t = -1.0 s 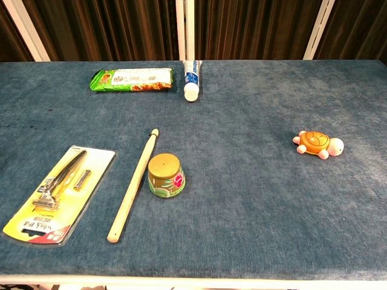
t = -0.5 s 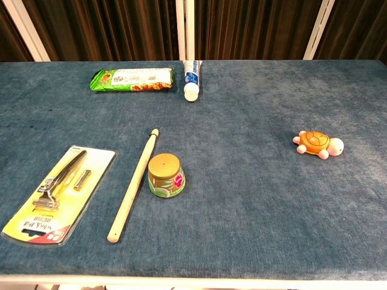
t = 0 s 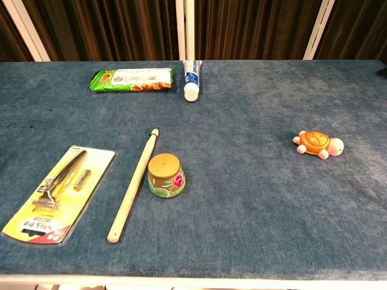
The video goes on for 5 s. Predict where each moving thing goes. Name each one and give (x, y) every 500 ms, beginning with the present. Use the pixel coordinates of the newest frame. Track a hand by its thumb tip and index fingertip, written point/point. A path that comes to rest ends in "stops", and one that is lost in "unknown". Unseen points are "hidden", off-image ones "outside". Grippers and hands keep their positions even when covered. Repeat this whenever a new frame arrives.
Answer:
orange and pink toy turtle: (318, 144) (315, 143) (310, 144) (309, 144) (319, 140) (330, 143) (330, 143) (329, 142) (333, 143) (333, 143) (337, 141)
right robot hand: (386, 132)/(378, 73) (346, 150)/(317, 105) (328, 153)/(308, 131) (322, 152)/(309, 131) (338, 149)/(319, 113) (351, 151)/(325, 103) (339, 147)/(321, 120) (333, 147)/(323, 129) (336, 149)/(314, 107) (335, 149)/(323, 125) (335, 144)/(332, 130)

